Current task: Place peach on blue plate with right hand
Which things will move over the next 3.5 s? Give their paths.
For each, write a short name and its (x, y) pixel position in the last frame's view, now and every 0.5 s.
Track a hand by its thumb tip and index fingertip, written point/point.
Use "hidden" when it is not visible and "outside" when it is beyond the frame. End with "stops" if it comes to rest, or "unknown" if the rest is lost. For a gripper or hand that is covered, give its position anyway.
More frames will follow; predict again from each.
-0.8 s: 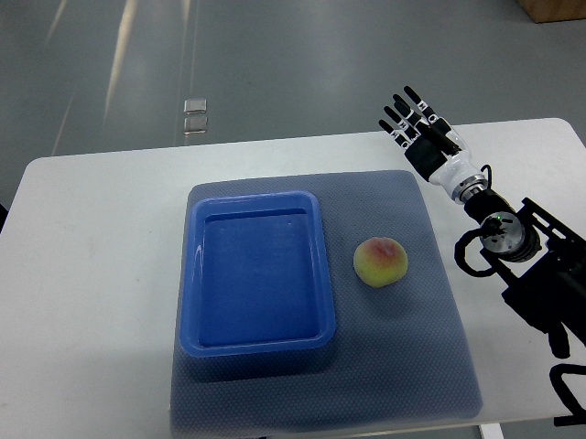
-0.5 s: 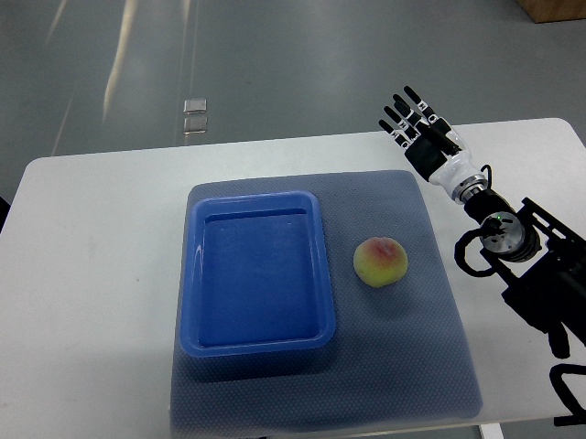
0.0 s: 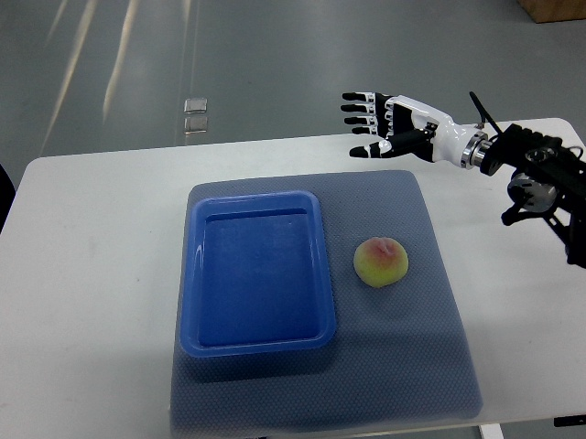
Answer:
yellow-red peach: (380, 262) (380, 262) (380, 262) (368, 229) (302, 222) (257, 243) (249, 262) (249, 262)
right robot hand: (352, 153)/(344, 96) (378, 225)/(342, 178) (393, 268)/(348, 228) (383, 246)/(344, 210) (315, 240)/(279, 205) (276, 239)/(238, 196) (277, 221)/(237, 165) (399, 135)/(368, 87)

